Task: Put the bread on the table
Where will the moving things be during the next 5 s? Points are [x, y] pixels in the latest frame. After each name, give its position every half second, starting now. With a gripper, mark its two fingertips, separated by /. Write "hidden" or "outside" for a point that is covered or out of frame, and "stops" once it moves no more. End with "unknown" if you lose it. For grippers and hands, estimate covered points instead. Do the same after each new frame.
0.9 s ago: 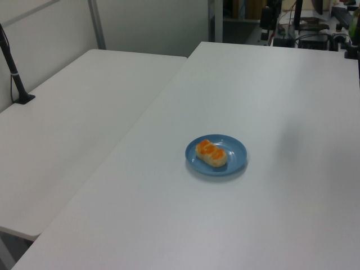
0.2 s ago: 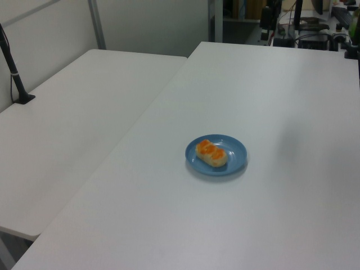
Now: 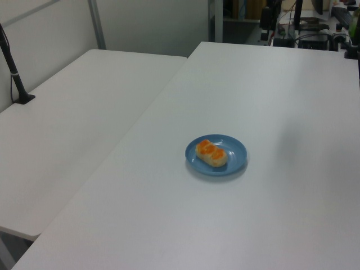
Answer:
orange-topped bread roll: [211, 153] [211, 153] [211, 153] [211, 153] [210, 153] [218, 129] [239, 91] [234, 97] [230, 106] stops
gripper: [272, 31]/[264, 41] [264, 52]/[259, 63] [239, 106]/[226, 117] [224, 136]/[209, 148] [221, 153]/[207, 164] [217, 138]/[211, 144] [242, 91]/[242, 97] [238, 97]/[237, 103] [233, 108]/[232, 115] [237, 87]/[231, 98] [267, 39]/[257, 47]

